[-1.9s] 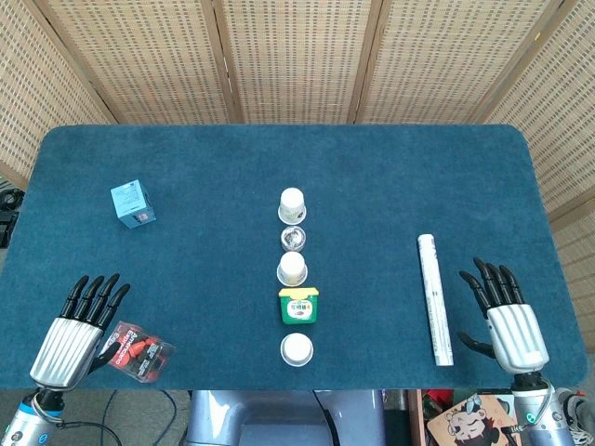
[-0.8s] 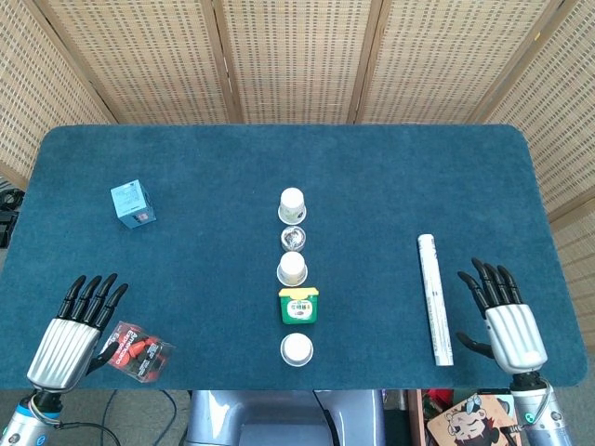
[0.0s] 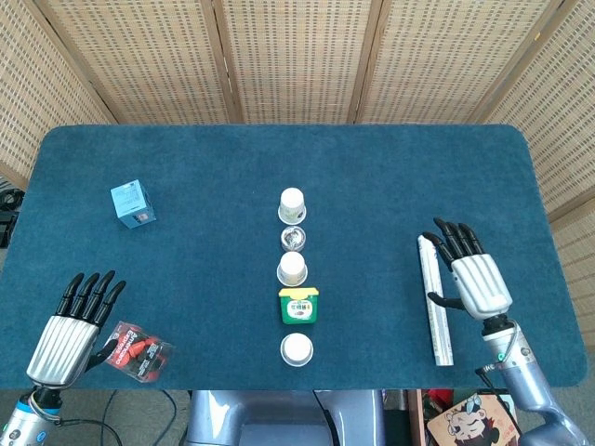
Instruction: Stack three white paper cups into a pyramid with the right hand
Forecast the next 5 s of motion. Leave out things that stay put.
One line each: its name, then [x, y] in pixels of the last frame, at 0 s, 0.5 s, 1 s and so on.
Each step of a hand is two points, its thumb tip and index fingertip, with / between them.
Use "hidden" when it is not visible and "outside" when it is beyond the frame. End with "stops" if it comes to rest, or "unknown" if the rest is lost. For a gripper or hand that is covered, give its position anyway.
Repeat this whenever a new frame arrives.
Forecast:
right robot hand: [429, 295]/[423, 233] [366, 309]/[349, 255] [342, 332]/[320, 281] [320, 357]/[295, 317] [308, 357]/[285, 322] [312, 357]/[290, 323] [319, 364]/[297, 329] [319, 365]/[296, 329] [314, 366]/[290, 330] [310, 366]/[286, 329] [309, 365]/[289, 334]

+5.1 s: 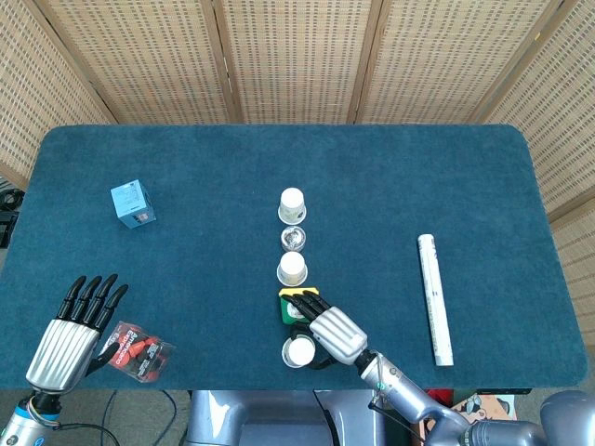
white paper cup: [298, 351] [309, 340] [327, 333] [341, 315] [345, 286] [340, 271] [334, 269] [328, 269] stops
right robot hand: [310, 365]/[292, 337] [319, 355]/[303, 327] [340, 343]/[328, 314] [353, 326]/[343, 296] [357, 299]/[348, 268] [353, 284]/[342, 255] [345, 282]/[334, 252] [340, 281]/[327, 249] [339, 283]/[323, 243] [364, 274]/[345, 227] [357, 254]/[340, 205]

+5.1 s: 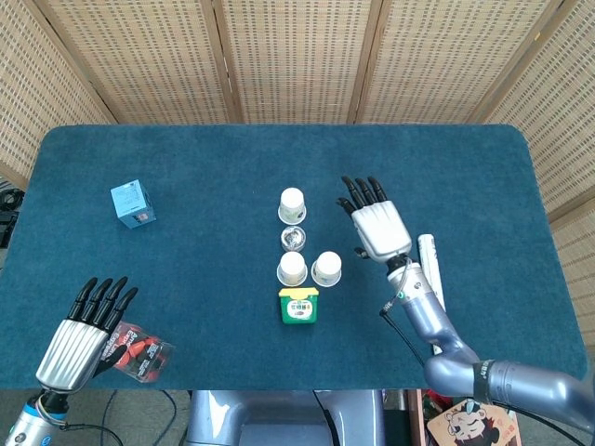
white paper cup: [292, 206] [292, 206] [292, 206] [292, 206] [292, 206] [292, 206] [295, 209] [298, 212] [302, 213] [304, 203] [314, 200]
right robot hand: [355, 250]/[337, 201] [319, 235]/[299, 185] [307, 222]/[287, 175] [302, 218]/[284, 173] [299, 216]/[281, 179] [299, 216]/[281, 185] [301, 217]/[284, 187] [303, 223]/[289, 190] [307, 224]/[293, 190] [310, 214]/[293, 180] [320, 214]/[303, 176]

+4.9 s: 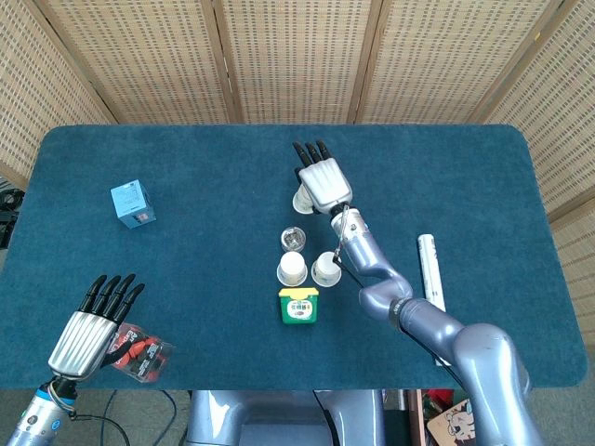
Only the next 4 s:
white paper cup: [309, 196] [335, 218] [355, 245] [324, 260] [316, 257] stops
left robot hand: [131, 341]/[143, 284] [134, 346]/[148, 290] [139, 353]/[155, 297] [140, 354]/[157, 298] [138, 352]/[154, 296] [138, 354]/[155, 298] [138, 353]/[154, 297] [137, 353]/[152, 298] [132, 351]/[146, 294]
right robot hand: [314, 210]/[297, 172] [341, 233]/[326, 194] [362, 261]/[348, 222] [331, 276]/[313, 237] [323, 273]/[305, 234] [321, 275]/[302, 235] [322, 274]/[302, 231] [363, 266]/[340, 205] [415, 276]/[408, 210]

